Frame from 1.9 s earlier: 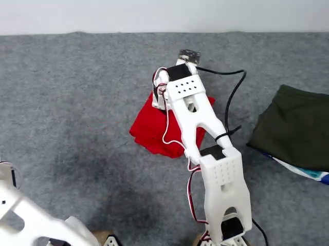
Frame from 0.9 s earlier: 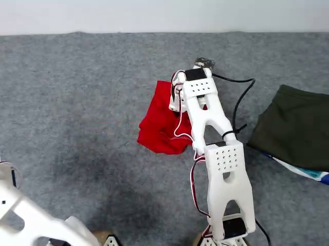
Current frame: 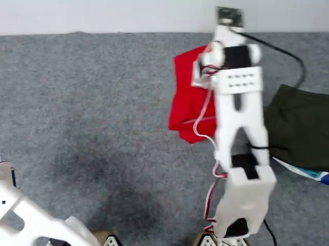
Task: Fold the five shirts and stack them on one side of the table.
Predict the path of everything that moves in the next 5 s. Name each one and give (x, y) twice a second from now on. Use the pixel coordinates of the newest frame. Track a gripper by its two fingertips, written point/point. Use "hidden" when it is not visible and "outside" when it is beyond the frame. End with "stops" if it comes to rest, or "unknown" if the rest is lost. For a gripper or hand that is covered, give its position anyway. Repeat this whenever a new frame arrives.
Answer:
folded red shirt: (213, 93) (271, 93) (291, 114) (302, 127) (300, 127) (298, 128) (302, 130) (301, 130) (300, 130) stops
left gripper: outside (6, 165)/(3, 165) (14, 164)/(10, 164) (19, 164)/(14, 164) stops
right gripper: (216, 88)/(223, 88) (281, 94)/(287, 95) (308, 110)/(313, 112) (321, 121)/(325, 122) (311, 122)/(316, 124) (302, 124)/(308, 125) (317, 134)/(322, 135) (322, 124)/(328, 125) (316, 118)/(321, 119) (307, 115)/(312, 115) (301, 111)/(309, 110)

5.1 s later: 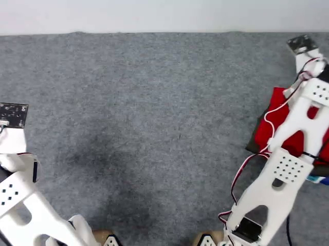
left gripper: (18, 163)/(14, 163) (18, 163)/(14, 163) (27, 142)/(22, 144) (59, 137)/(54, 138) (91, 132)/(86, 132) (93, 138)/(88, 139) (96, 147)/(92, 148) (97, 155)/(93, 156) (99, 168)/(95, 168) stops
right gripper: (302, 110)/(313, 107) (303, 110)/(315, 108) (297, 120)/(309, 122) (276, 142)/(286, 144) (255, 164)/(262, 166) (234, 166)/(239, 166) (229, 175)/(234, 175) (236, 184)/(240, 184) (263, 195)/(266, 199) stops

